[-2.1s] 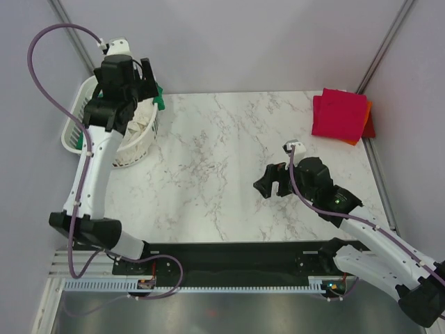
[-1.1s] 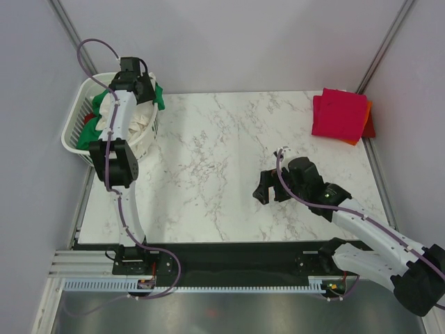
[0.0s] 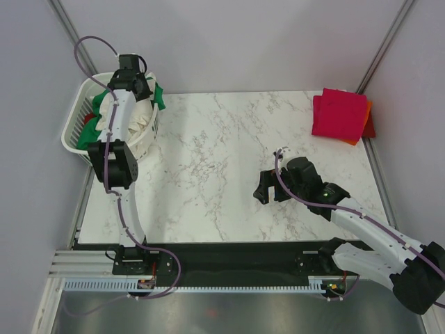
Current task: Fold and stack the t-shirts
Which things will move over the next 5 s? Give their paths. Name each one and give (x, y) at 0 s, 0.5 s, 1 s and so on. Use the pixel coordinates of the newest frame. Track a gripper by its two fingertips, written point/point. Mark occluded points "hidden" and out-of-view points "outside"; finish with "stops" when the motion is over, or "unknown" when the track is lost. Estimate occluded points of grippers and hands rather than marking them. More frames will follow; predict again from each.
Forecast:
cream t-shirt: (129, 115) (161, 103) (194, 152) (198, 175) (193, 156) (193, 156) (193, 157) (199, 166) (223, 179) (229, 182) (231, 182)
robot's left gripper: (146, 95)/(146, 95) (202, 28)/(202, 28) (220, 111)/(243, 119) (166, 140)/(191, 141) (136, 169)/(162, 163) (125, 179)/(151, 172) (133, 172)/(159, 165) (153, 134)/(178, 126) (176, 161)/(197, 157) (196, 174)/(216, 174) (189, 181)/(208, 181)
robot's right gripper: (254, 194)/(274, 188) (270, 182)/(293, 180) (293, 167)/(319, 172) (228, 208)/(248, 199) (177, 222)/(195, 209) (176, 209)/(188, 201) (192, 205)/(192, 205) (202, 218)/(202, 218) (253, 206)/(253, 206) (264, 207)/(264, 207) (266, 207)/(266, 207)

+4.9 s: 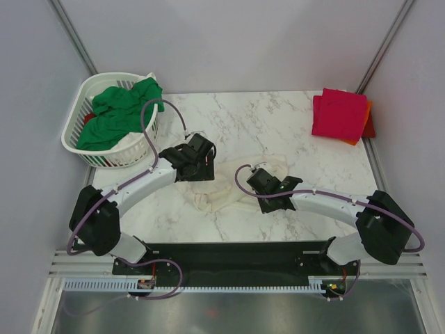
cream t-shirt: (231, 182) (232, 182) (232, 182) (232, 182) (227, 171) (225, 156) (258, 169) (256, 175) (256, 175) (255, 175) (251, 172)
robot's left gripper: (191, 177)/(210, 177) (187, 185)/(204, 184) (192, 186)/(203, 185) (199, 185)/(199, 185) (176, 111)/(176, 111) (123, 102)/(123, 102) (161, 88)/(161, 88) (180, 113)/(200, 111) (195, 97)/(216, 96) (215, 131)/(232, 130) (186, 124)/(202, 119)
robot's right gripper: (266, 207)/(266, 207) (266, 207)/(266, 207) (267, 208)/(267, 208) (267, 208)/(267, 208) (279, 153)/(279, 153) (355, 110)/(355, 110) (357, 100)/(357, 100) (314, 108)/(335, 114) (300, 95)/(324, 101) (280, 129)/(301, 133) (271, 132)/(292, 135)

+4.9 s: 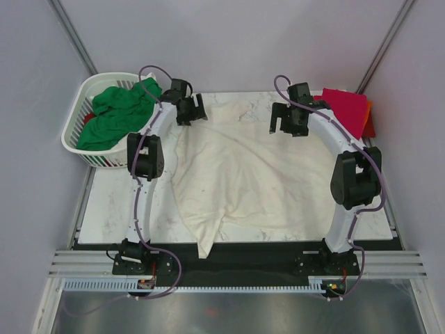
cream t-shirt: (252, 173) (242, 168) stops
robot's left gripper: (190, 124)/(206, 119) (175, 122)/(191, 116) (178, 114)/(200, 110) (179, 196)/(199, 193) (180, 203)/(200, 200) (177, 194)/(196, 190) (181, 181)/(201, 176) (162, 175)/(186, 171) (157, 184)/(180, 181) stops
robot's right gripper: (271, 132)/(293, 135) (263, 137)/(283, 140) (263, 135)/(285, 136) (239, 217)/(248, 214) (236, 213)/(242, 212) (256, 211)/(265, 210) (230, 213)/(242, 209) (208, 236)/(218, 229) (208, 227)/(217, 222) (211, 224)/(211, 224) (231, 229)/(231, 229)

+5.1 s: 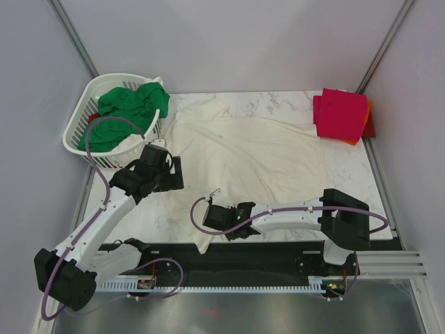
robot's left gripper: (157, 185)/(181, 182) (157, 185)/(181, 182) (177, 215)/(198, 211) (186, 253)/(209, 249) (190, 254)/(206, 251) (201, 247)/(201, 247) (197, 236)/(197, 236) (195, 230)/(195, 230) (196, 225)/(196, 225) (191, 213)/(191, 213) (177, 221)/(177, 221)
robot's right gripper: (232, 230)/(232, 230) (236, 248)/(247, 240) (248, 206)/(272, 198) (269, 193)/(294, 188) (269, 194)/(293, 189) (284, 183)/(309, 185) (318, 195)/(334, 213) (316, 208)/(327, 224) (321, 217)/(322, 219) (319, 207)/(319, 207) (323, 196)/(323, 196)

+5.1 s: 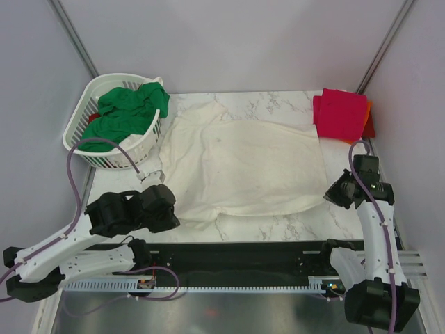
cream t-shirt: (241, 166) (241, 167) (241, 164) (242, 158) (241, 156) (241, 156) (241, 156) (241, 156) (241, 156) (242, 157) (244, 160)
robot's left gripper: (178, 223)/(178, 223) (181, 231)/(181, 231) (194, 190)/(194, 190) (196, 160)/(196, 160) (193, 142)/(193, 142) (182, 137)/(194, 138) (159, 173)/(177, 172) (158, 194)/(174, 187) (163, 198)/(170, 194) (168, 193)/(168, 193) (168, 193)/(168, 193)
robot's right gripper: (326, 196)/(326, 196) (335, 189)/(335, 189) (326, 159)/(326, 159) (319, 153)/(319, 153) (315, 154)/(315, 154) (313, 139)/(331, 152) (317, 166)/(337, 179) (304, 174)/(323, 186) (309, 175)/(329, 188) (322, 174)/(336, 185) (329, 178)/(329, 178)

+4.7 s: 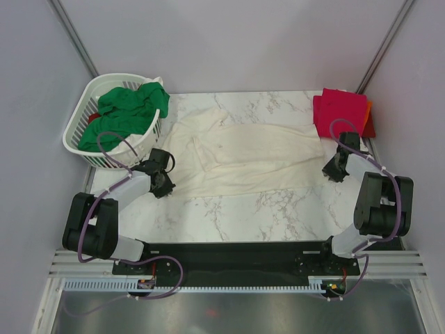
cream t-shirt: (242, 157) (246, 162) (246, 170) (245, 173) (245, 173) (245, 173) (245, 173) (245, 173) (245, 173) (253, 177) (253, 187)
robot's left gripper: (168, 193)/(168, 193) (167, 190)/(167, 190) (166, 203)/(171, 200) (163, 175)/(171, 170) (178, 195)/(178, 195) (175, 203)/(175, 203) (175, 204)/(175, 204) (173, 200)/(174, 200) (174, 189)/(187, 183) (174, 197)/(186, 191) (170, 209)/(182, 202)
robot's right gripper: (327, 175)/(330, 178) (341, 184)/(341, 184) (339, 192)/(342, 196) (299, 147)/(316, 157) (206, 172)/(206, 172) (204, 184)/(204, 184) (223, 162)/(223, 162) (248, 146)/(270, 140) (280, 177)/(301, 182) (291, 178)/(310, 187) (295, 194)/(313, 207)

